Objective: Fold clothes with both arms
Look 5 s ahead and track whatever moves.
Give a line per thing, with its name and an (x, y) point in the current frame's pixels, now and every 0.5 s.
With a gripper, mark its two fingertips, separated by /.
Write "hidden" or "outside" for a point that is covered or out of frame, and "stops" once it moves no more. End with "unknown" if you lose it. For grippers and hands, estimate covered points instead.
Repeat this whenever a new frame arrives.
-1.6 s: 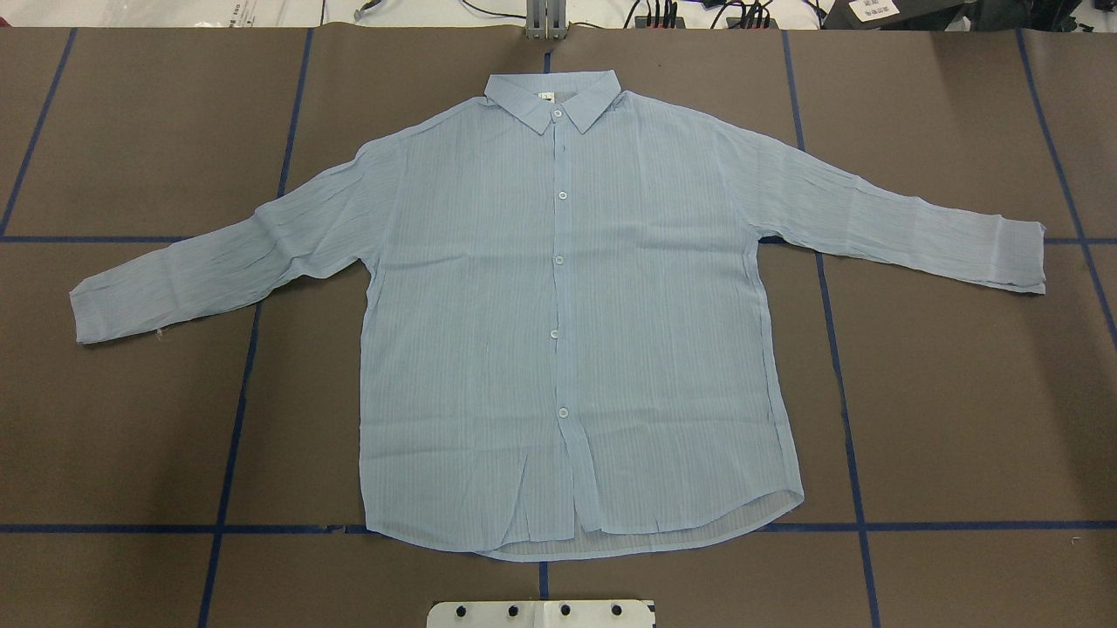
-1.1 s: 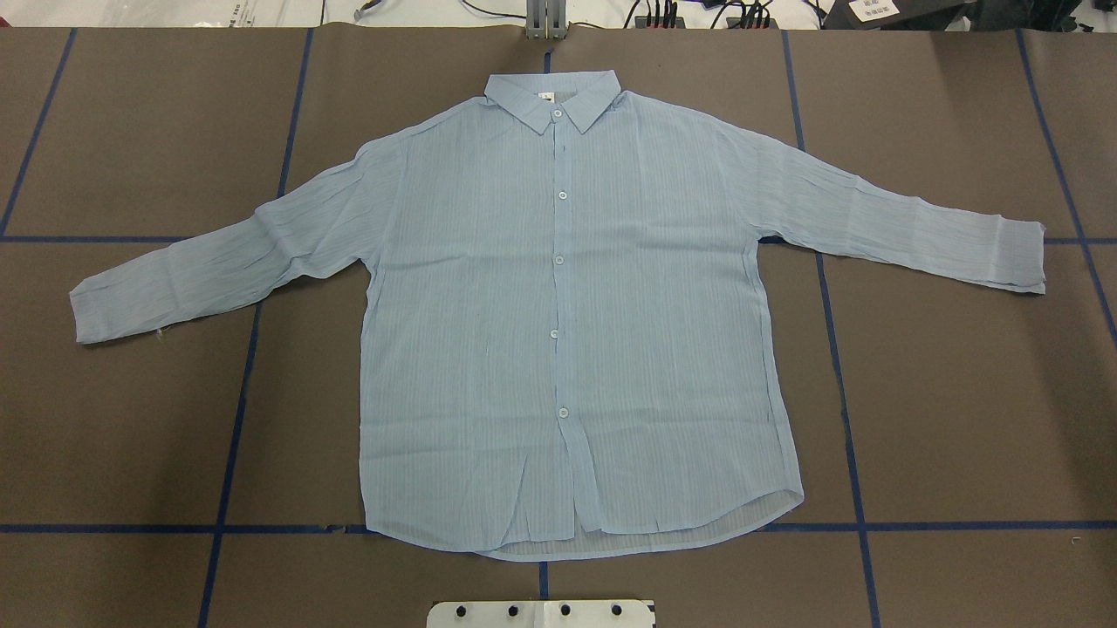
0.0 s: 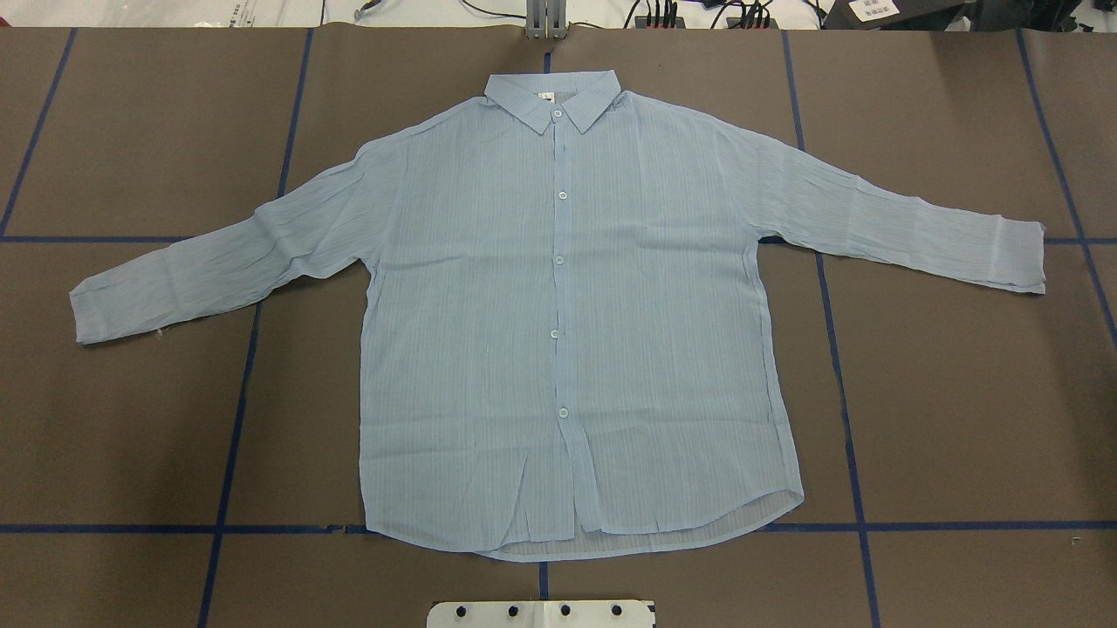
light blue button-up shirt: (565, 305) (565, 305) (565, 305) (565, 305) (565, 305) (565, 305) (566, 305) (567, 305) (564, 305) (549, 307) (535, 309)
robot's right gripper: outside outside (1062, 241)/outside (1032, 258)/(1087, 253) (1025, 273)/(1078, 268) (1023, 278)/(1066, 275) (1022, 278)/(1050, 276) (1029, 270)/(1031, 270) (996, 229)/(998, 229) (822, 169)/(824, 168) (624, 109)/(626, 109)

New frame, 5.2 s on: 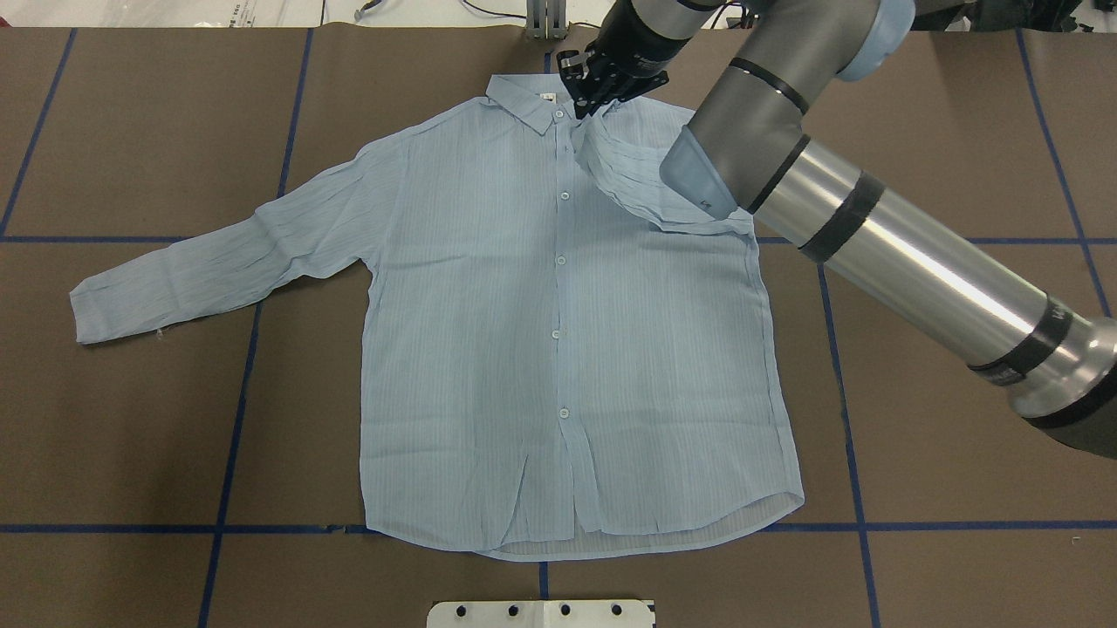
robot's left gripper: outside outside outside outside outside outside/(13, 257) (15, 282)/(72, 278) (45, 284)/(92, 284) (52, 292)/(94, 292) stops
robot's right gripper: (578, 115)/(581, 115) (523, 170)/(525, 170) (464, 196)/(489, 193) (416, 189)/(480, 189) (550, 170)/(619, 164) (766, 145)/(837, 128) (829, 142)/(899, 127) stops

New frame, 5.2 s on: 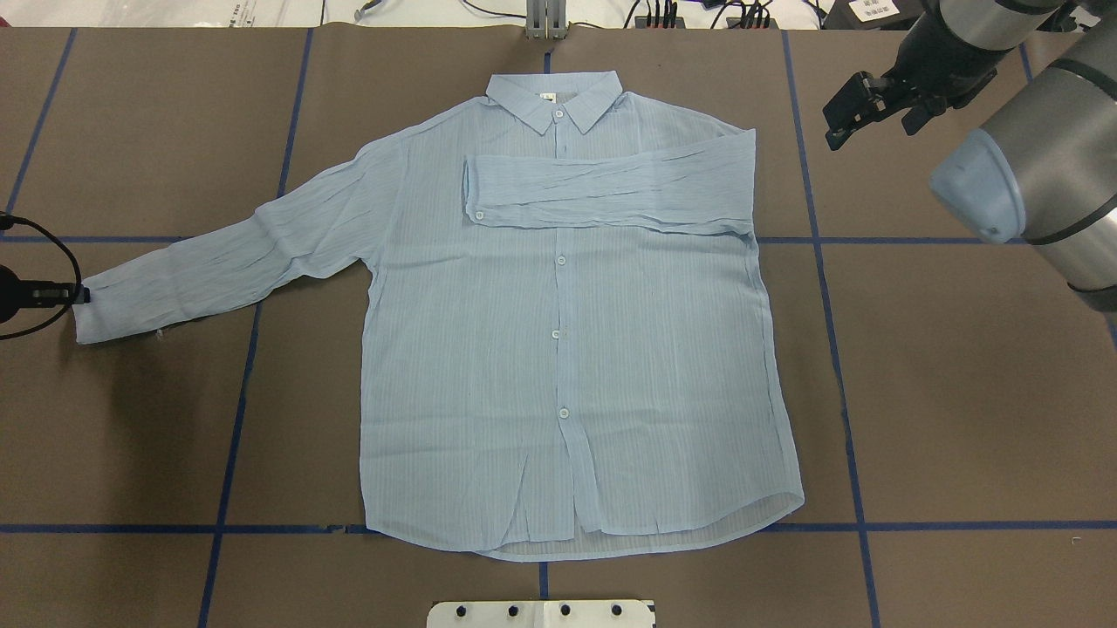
light blue button-up shirt: (532, 309) (532, 309) (532, 309) (532, 309) (534, 309) (544, 311) (556, 314) (571, 319) stops
robot's left gripper: (59, 296)/(86, 296) (61, 295)/(87, 295) (64, 296)/(89, 296) (69, 295)/(91, 295) (86, 291)/(87, 291) (128, 273)/(129, 273) (252, 196)/(253, 196) (417, 111)/(418, 111) (491, 69)/(492, 68) (581, 81)/(582, 81) (646, 162)/(647, 161)
robot's right gripper: (832, 144)/(902, 130) (834, 146)/(905, 132) (836, 148)/(906, 134) (837, 149)/(908, 135) (839, 150)/(909, 136) (867, 176)/(937, 162) (920, 224)/(991, 210) (970, 269)/(1037, 254) stops

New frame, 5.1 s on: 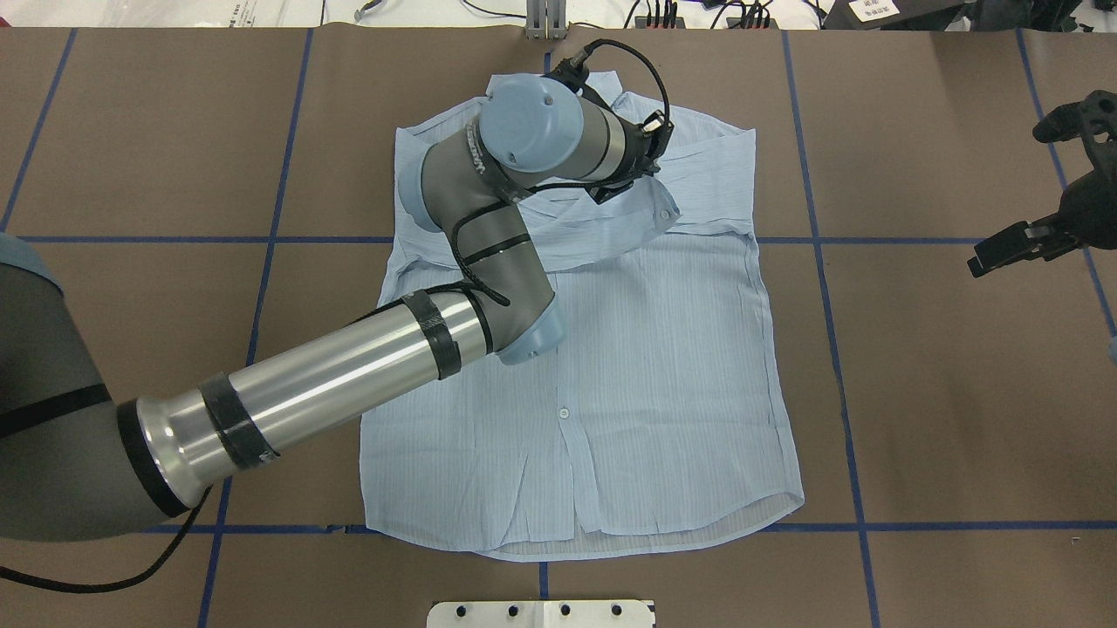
robot's left gripper: (651, 167)/(651, 167) (679, 199)/(679, 199) (690, 217)/(703, 207) (692, 243)/(738, 209) (583, 273)/(644, 242) (482, 286)/(554, 266) (445, 297)/(517, 280) stops
robot's right gripper: (974, 269)/(1041, 253) (971, 267)/(1037, 251) (970, 268)/(1036, 253) (963, 268)/(1029, 256) (901, 289)/(965, 286) (798, 377)/(862, 375) (748, 469)/(811, 465) (774, 484)/(835, 481) (775, 487)/(815, 485) (783, 485)/(809, 484) (790, 484)/(816, 483)

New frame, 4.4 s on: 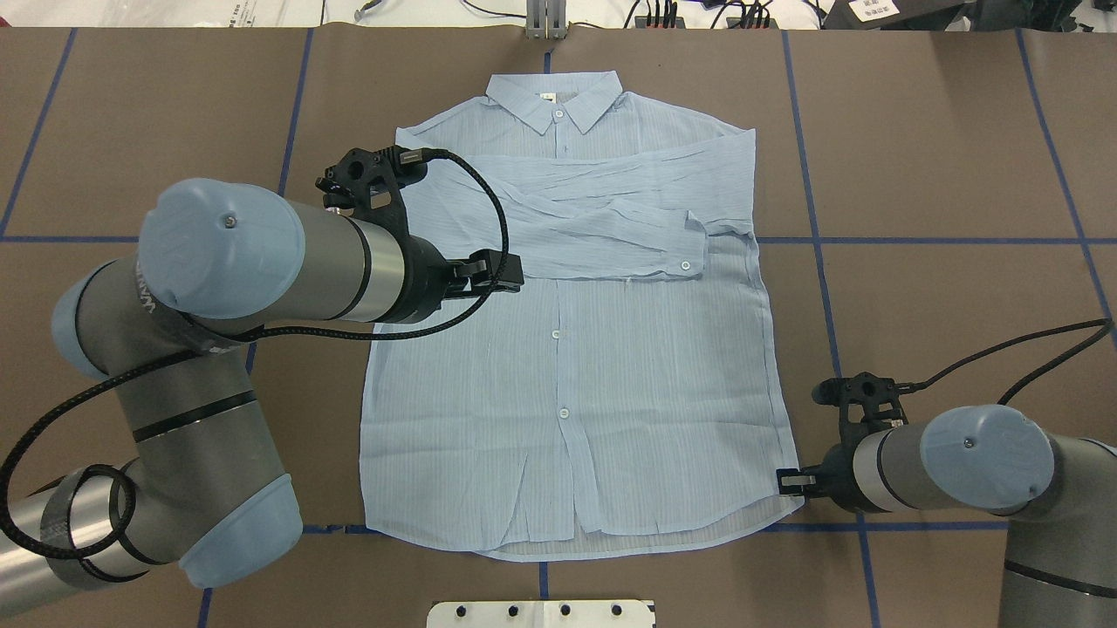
robot's left gripper: (441, 298)/(513, 282) (443, 297)/(516, 280) (442, 296)/(515, 280) (442, 296)/(515, 279) (442, 297)/(515, 280) (425, 309)/(496, 294) (383, 393)/(452, 376) (367, 498)/(433, 481) (355, 511)/(413, 496) (354, 507)/(402, 495) (361, 504)/(394, 496)
robot's right gripper: (781, 487)/(807, 486) (789, 483)/(816, 483) (788, 483)/(809, 483) (777, 481)/(796, 480) (785, 478)/(791, 478) (787, 465)/(787, 465) (786, 453)/(786, 453) (786, 451)/(786, 451) (786, 448)/(786, 448) stops

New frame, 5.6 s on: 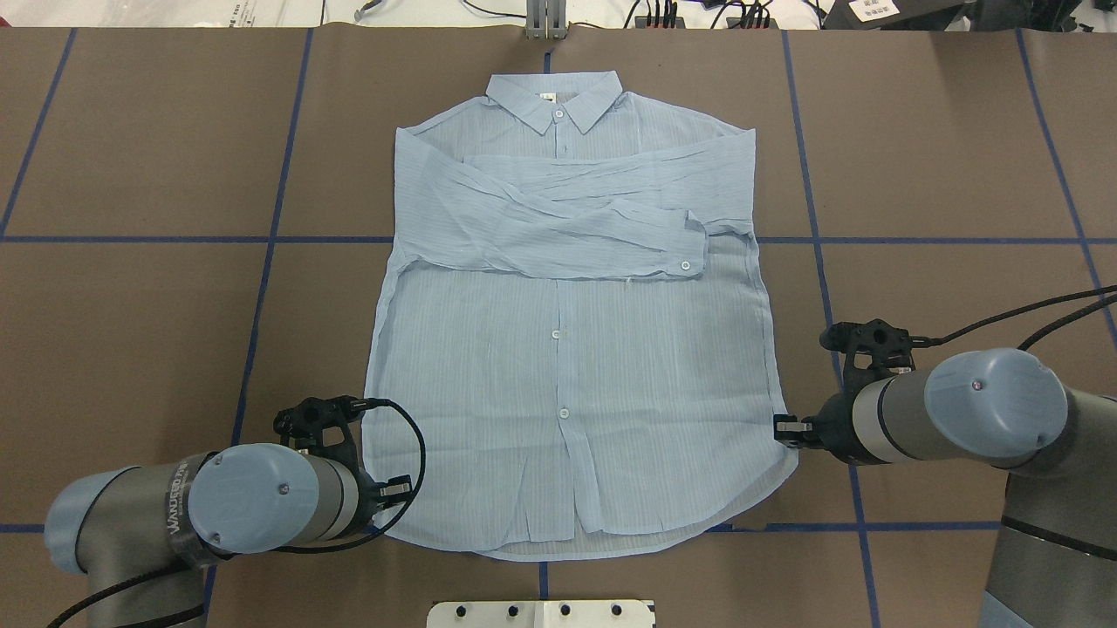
light blue button-up shirt: (576, 321) (576, 320) (576, 312) (575, 294) (575, 275) (574, 256) (570, 234) (567, 211) (564, 190) stops
robot's left gripper: (380, 500)/(380, 500) (387, 484)/(388, 484) (376, 452)/(376, 452) (370, 446)/(370, 446) (370, 427)/(371, 427) (348, 339)/(348, 339) (346, 241)/(346, 240) (342, 132)/(342, 132) (366, 103)/(367, 103) (376, 108)/(377, 108) (373, 123)/(391, 113)
robot's right gripper: (790, 439)/(790, 439) (791, 428)/(791, 428) (800, 416)/(800, 416) (813, 400)/(813, 400) (822, 377)/(822, 377) (799, 329)/(799, 329) (780, 219)/(780, 219) (775, 125)/(775, 125) (768, 106)/(768, 106) (758, 110)/(758, 110) (739, 109)/(753, 115)

